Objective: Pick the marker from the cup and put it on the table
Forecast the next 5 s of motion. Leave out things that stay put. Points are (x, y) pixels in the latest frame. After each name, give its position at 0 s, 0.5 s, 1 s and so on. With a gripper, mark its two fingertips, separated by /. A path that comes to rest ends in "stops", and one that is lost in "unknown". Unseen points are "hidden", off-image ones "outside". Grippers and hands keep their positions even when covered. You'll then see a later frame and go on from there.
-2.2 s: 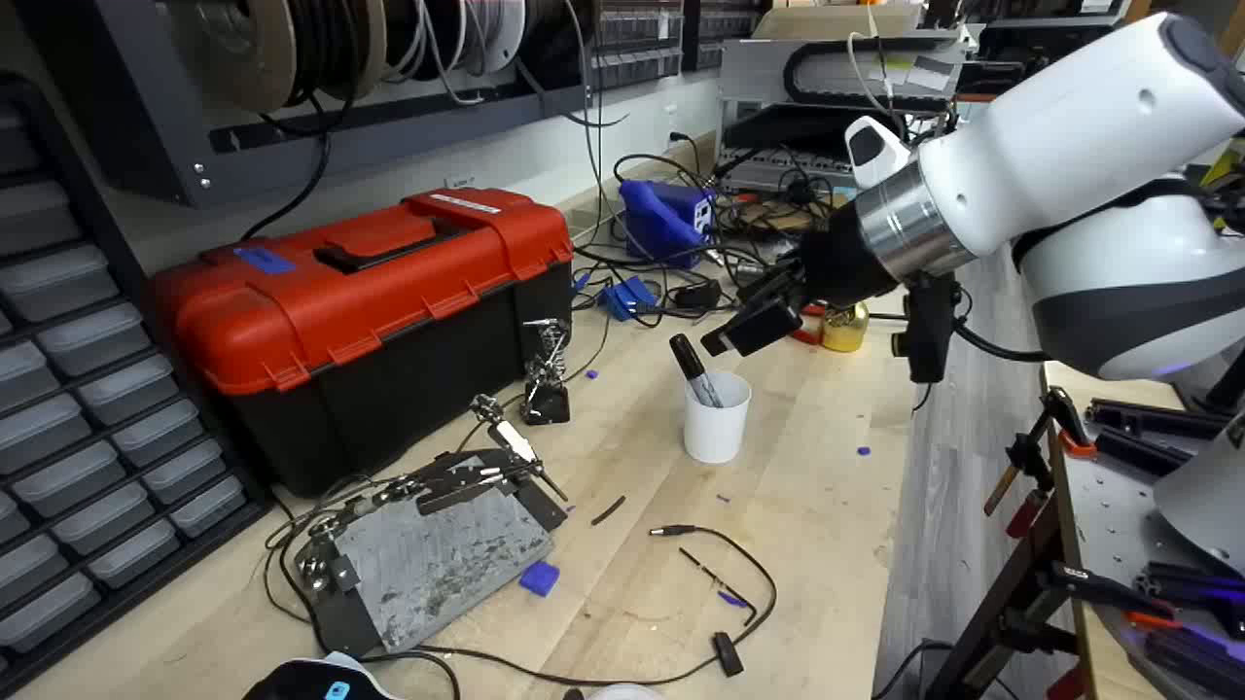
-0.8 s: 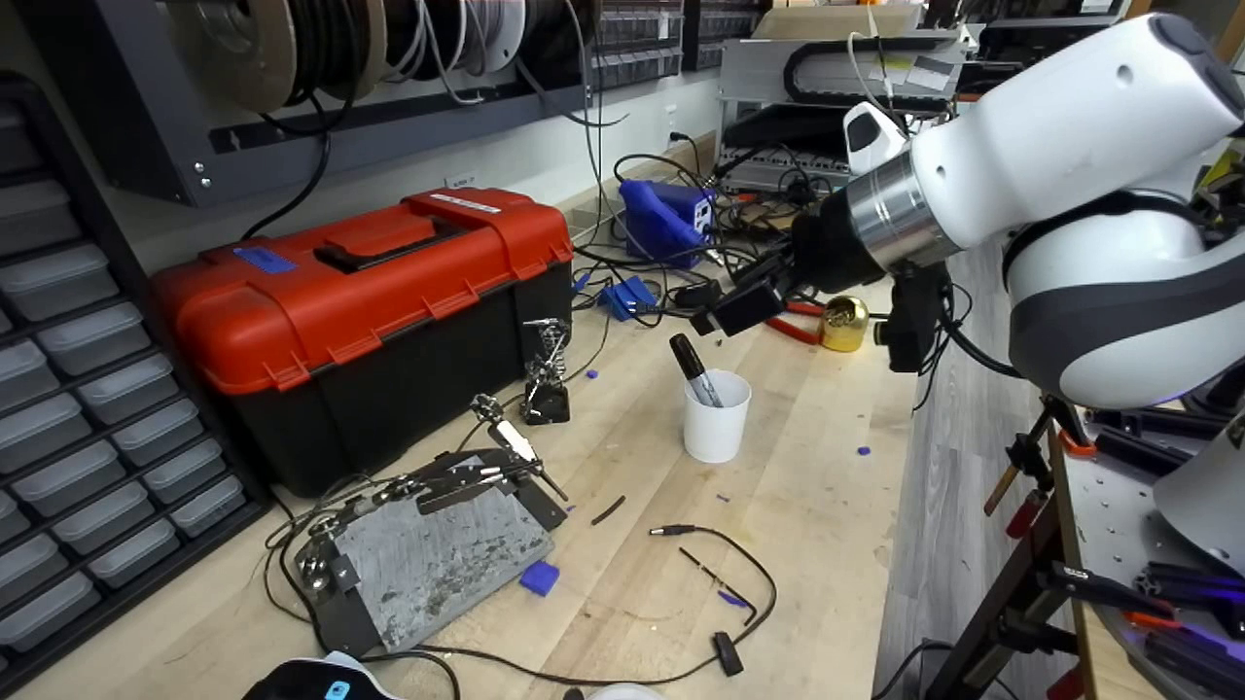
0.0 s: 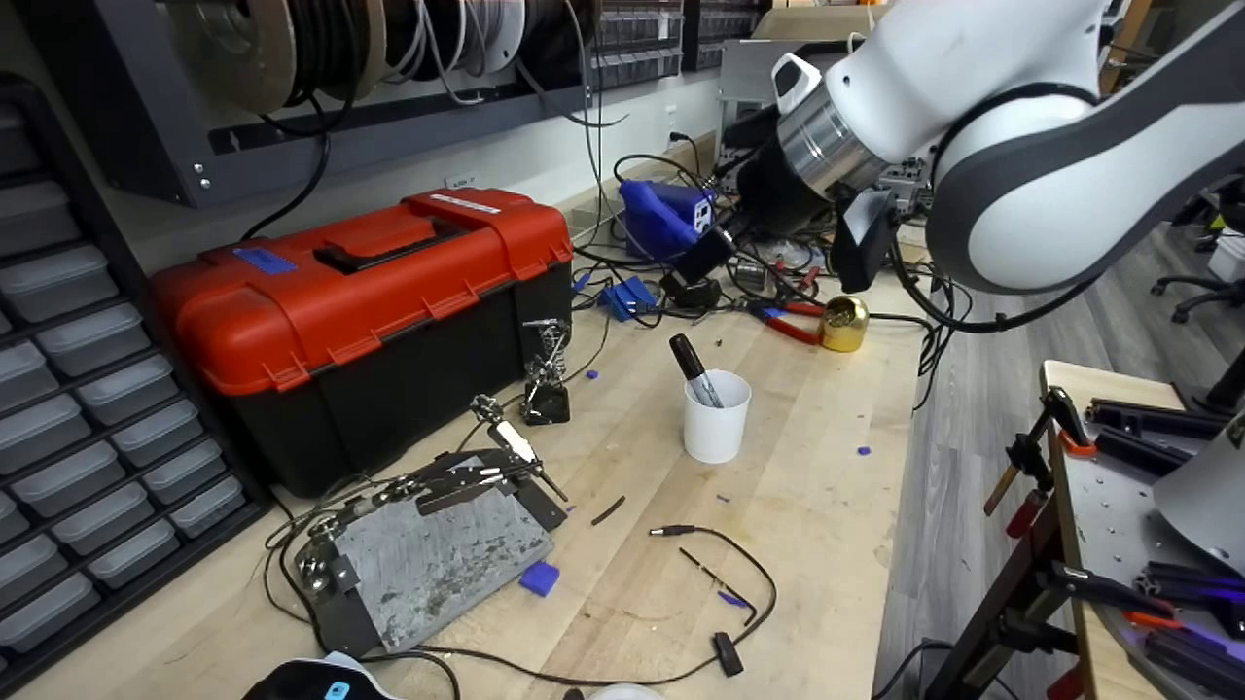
gripper: (705, 251)/(669, 286) (702, 249)/(665, 280) (713, 268)/(676, 297) (732, 279)/(695, 310) (739, 283)/(702, 312) (744, 287)/(708, 317) (746, 289)/(709, 320) (747, 295)/(714, 327) (749, 303)/(720, 337) (723, 320)/(693, 351) (687, 325)/(655, 350)

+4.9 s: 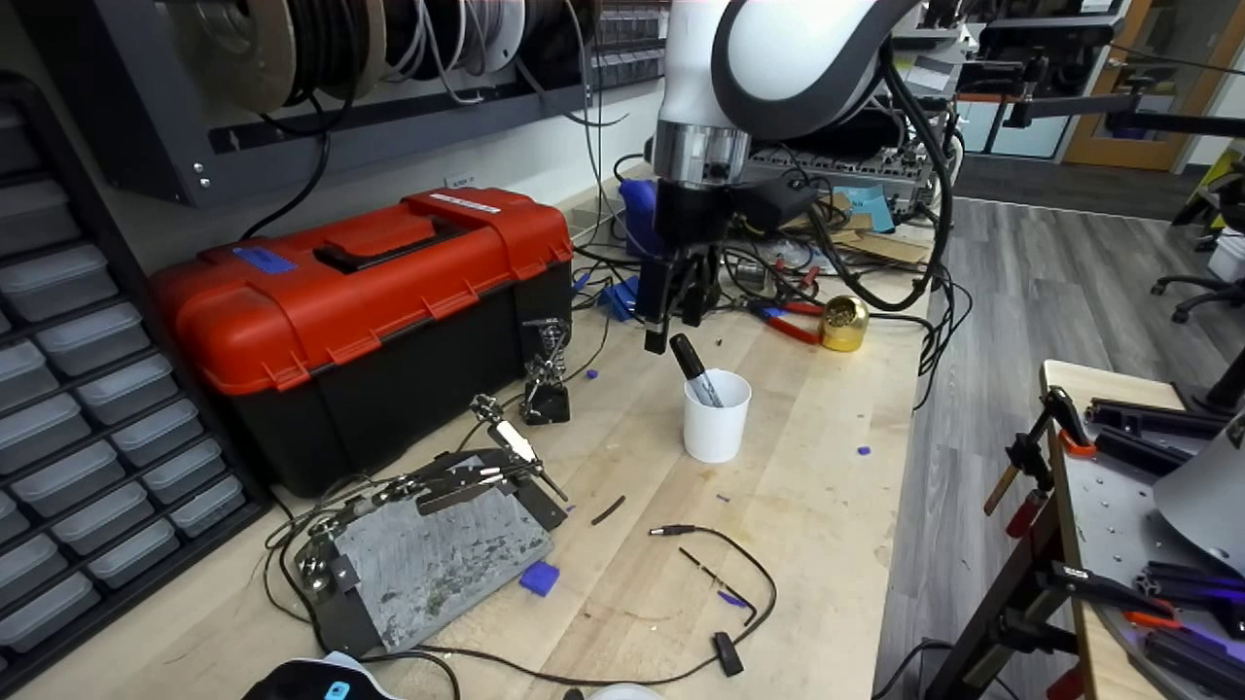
grey marker with black cap: (702, 381) (702, 381) (702, 381) (702, 381) (702, 381) (702, 383) (701, 385) (702, 351) (704, 312) (716, 280) (767, 301)
gripper: (690, 324)/(658, 349) (687, 321)/(658, 348) (691, 319)/(665, 349) (704, 324)/(679, 355) (710, 349)/(691, 372) (703, 368)/(695, 377) (700, 370)/(693, 379) (693, 348)/(686, 358) (687, 292)/(680, 300) (712, 246)/(705, 253) (761, 271)/(754, 279)

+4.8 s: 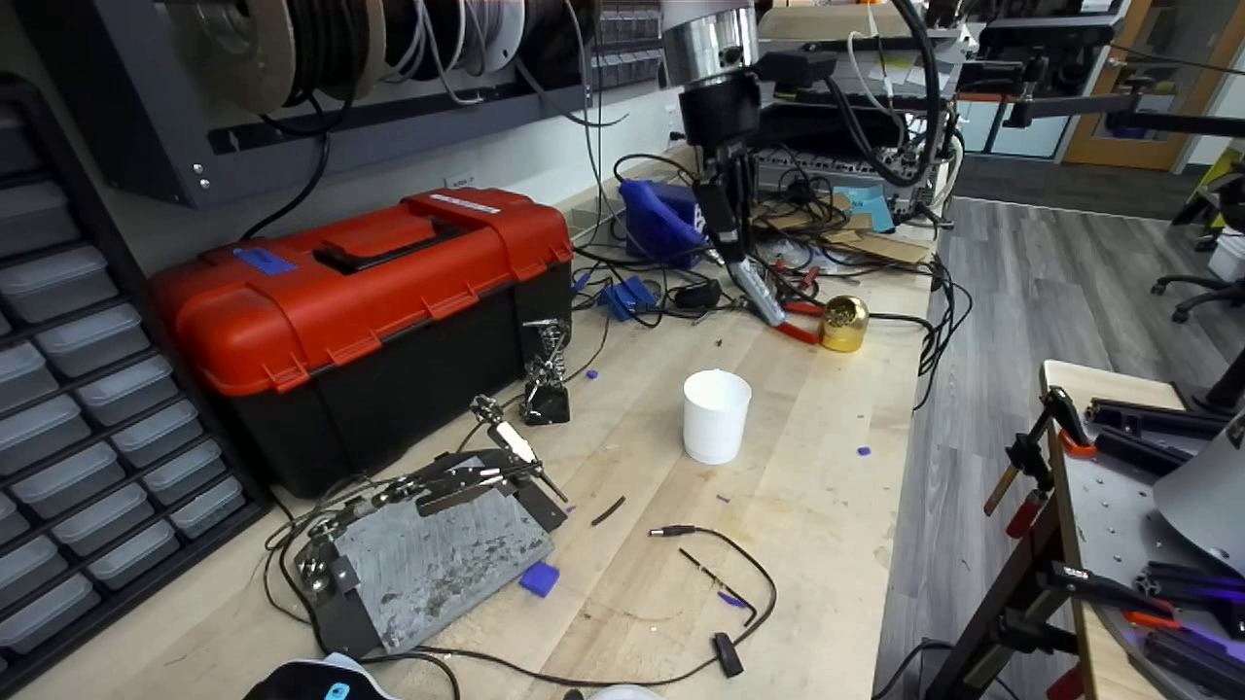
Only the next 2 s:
grey marker with black cap: (747, 278) (794, 335) (803, 375) (796, 384) (792, 389)
gripper: (743, 253)/(735, 260) (790, 315)/(784, 324) (801, 350)/(793, 361) (775, 319)/(758, 343) (770, 298)/(749, 330)

